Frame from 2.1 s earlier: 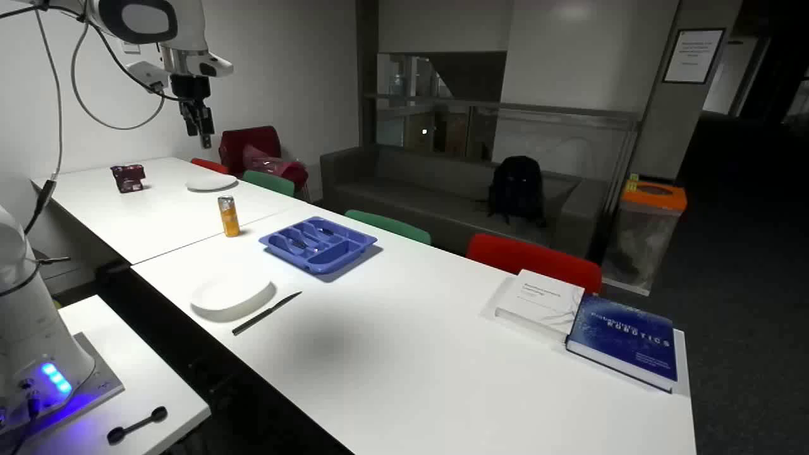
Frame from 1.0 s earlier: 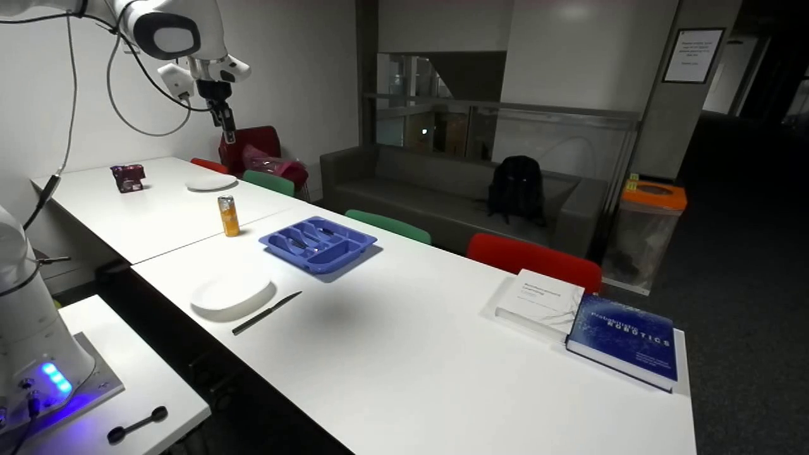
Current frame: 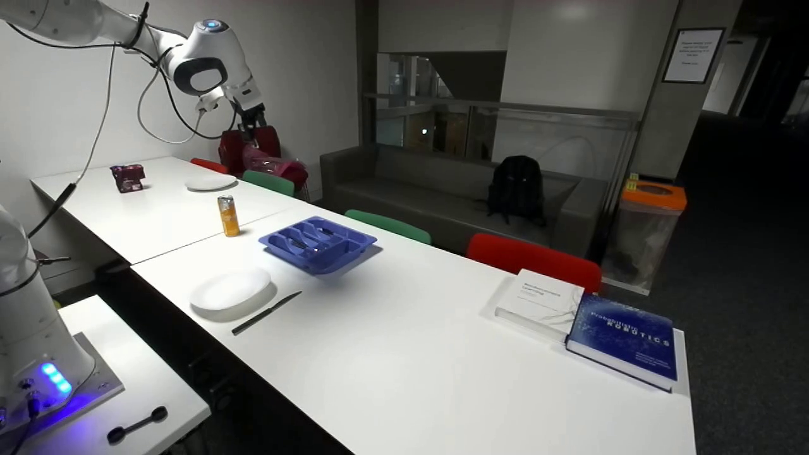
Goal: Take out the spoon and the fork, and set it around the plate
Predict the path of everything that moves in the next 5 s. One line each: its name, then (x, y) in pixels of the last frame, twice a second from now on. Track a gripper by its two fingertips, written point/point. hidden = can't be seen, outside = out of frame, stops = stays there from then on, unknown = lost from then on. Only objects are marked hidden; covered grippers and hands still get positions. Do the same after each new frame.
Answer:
gripper: (258, 147)/(265, 128) (256, 147)/(264, 128) (272, 174)/(285, 158) (287, 195)/(301, 182) (289, 207)/(304, 195) (290, 208)/(307, 196) (295, 224)/(313, 214) (293, 234)/(311, 225) (295, 242)/(313, 233) (298, 246)/(316, 237) (294, 249)/(312, 241)

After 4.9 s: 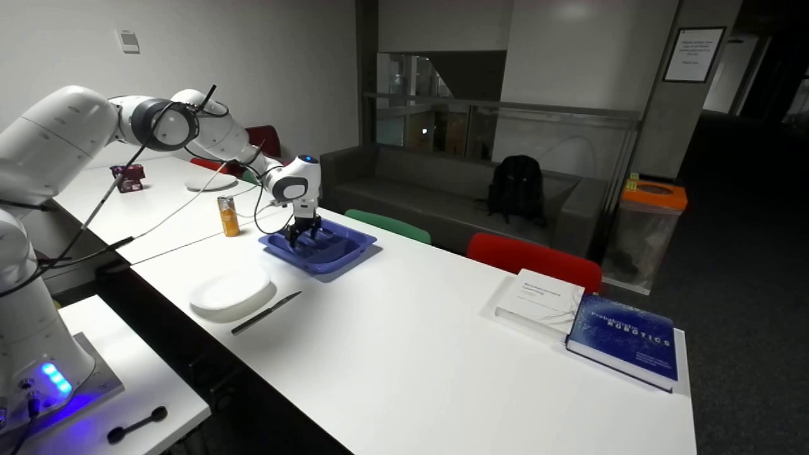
black-handled spoon: (308, 240) (308, 240) (308, 241) (308, 240) (305, 232) (286, 229) (271, 238) (267, 240) (267, 240) (271, 243) (277, 251)
gripper: (295, 249)/(313, 240) (296, 250)/(311, 243) (304, 248)/(307, 246) (304, 247)/(307, 246) (302, 234)/(304, 233) (283, 229)/(286, 228) (263, 242)/(266, 241) (264, 242)/(267, 241) (264, 243)/(267, 242) (269, 244)/(272, 242) (274, 255)/(277, 253)

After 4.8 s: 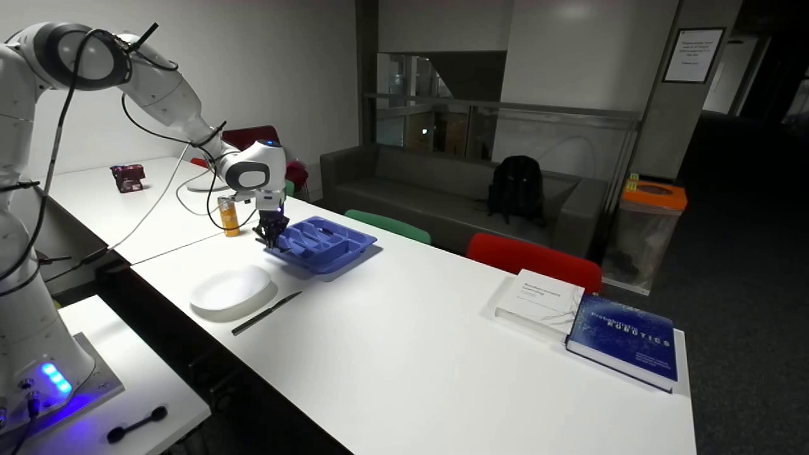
black-handled spoon: (276, 246) (278, 257) (278, 260) (275, 263) (273, 265) (273, 266) stops
gripper: (272, 249)/(275, 248) (278, 261)/(281, 259) (276, 264)/(279, 263) (273, 266)/(276, 264) (272, 268)/(275, 266) (272, 271)/(274, 269) (273, 272)/(275, 270) (269, 274)/(279, 268) (255, 265)/(278, 255) (247, 246)/(271, 236) (250, 226)/(275, 216)

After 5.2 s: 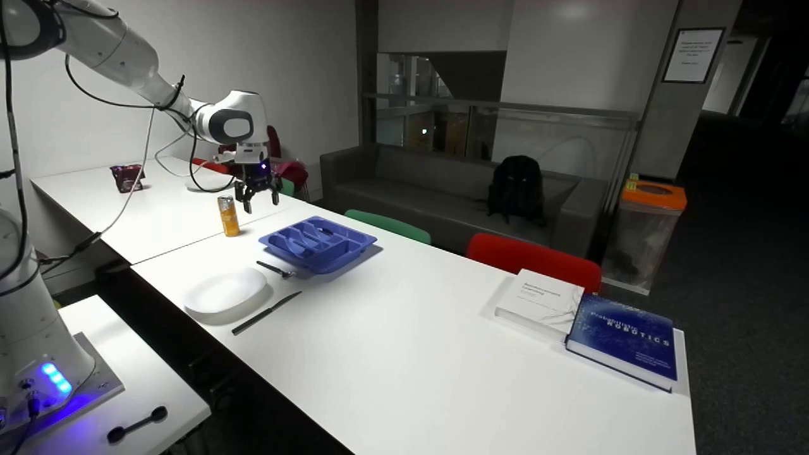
gripper: (252, 214)/(276, 206) (258, 198)/(280, 193) (265, 207)/(285, 203) (272, 205)/(292, 202) (275, 209)/(295, 206) (277, 219)/(296, 215) (285, 232)/(294, 229) (292, 234)/(292, 234) (285, 238)/(293, 236) (279, 240)/(299, 240) (280, 241)/(301, 241)

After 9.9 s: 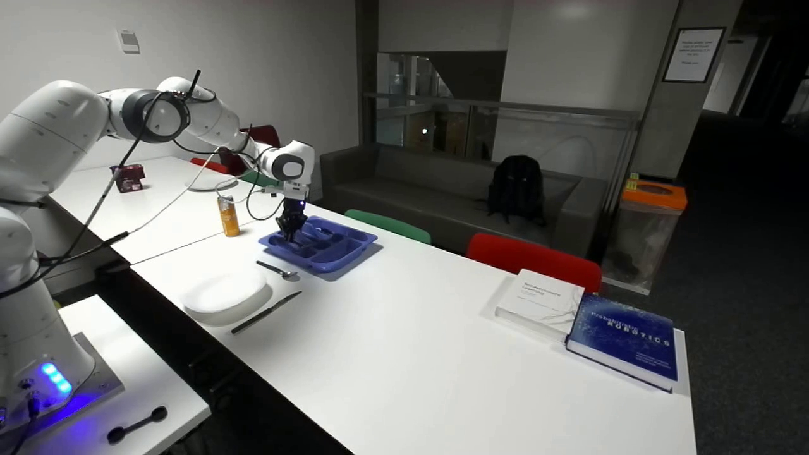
black-handled fork: (295, 241) (294, 228) (282, 230) (258, 233) (235, 236) (234, 237) (236, 240) (237, 243) (230, 246) (221, 254) (215, 262)
gripper: (288, 243)/(291, 242) (289, 229)/(291, 229) (276, 234)/(279, 233) (252, 236)/(254, 236) (231, 240)/(233, 240) (230, 240)/(232, 240) (233, 243)/(234, 243) (236, 247)/(235, 247) (228, 248)/(227, 248) (219, 257)/(218, 257) (210, 267)/(209, 266)

